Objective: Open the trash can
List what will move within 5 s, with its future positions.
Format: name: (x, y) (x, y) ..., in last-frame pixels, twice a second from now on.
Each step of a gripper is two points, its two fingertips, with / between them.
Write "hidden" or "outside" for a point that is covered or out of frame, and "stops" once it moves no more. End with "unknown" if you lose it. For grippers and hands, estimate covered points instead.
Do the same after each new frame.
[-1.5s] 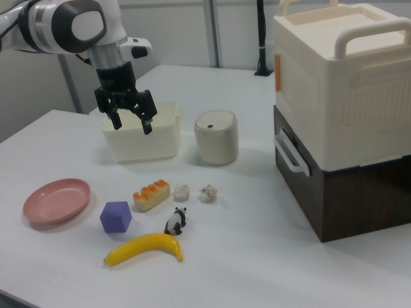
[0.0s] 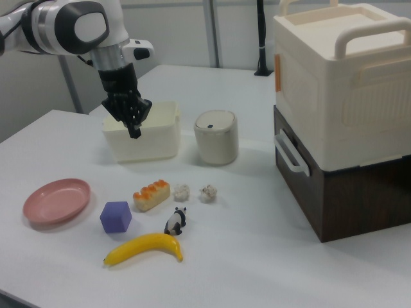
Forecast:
small cream trash can: (216, 137) (216, 137) (216, 137) (216, 137) (216, 137) (216, 137) (216, 137) (216, 135) (216, 128) stops
gripper: (140, 137)/(137, 136) (141, 140)/(141, 140) (169, 126)/(169, 126) (199, 104)/(199, 104) (211, 104)/(211, 104) (214, 121)/(214, 120) (214, 124)/(213, 124) (214, 124)/(213, 124) (207, 109)/(207, 109) (183, 111)/(182, 111) (152, 123)/(151, 123)

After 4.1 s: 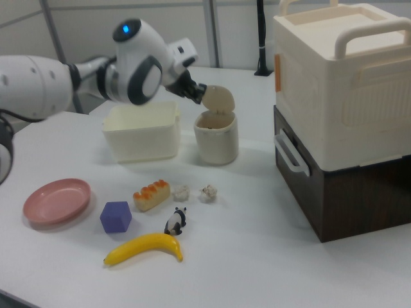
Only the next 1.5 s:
gripper: (201, 103)/(201, 103) (172, 119)/(172, 119) (145, 127)/(144, 127) (150, 135)/(130, 132)

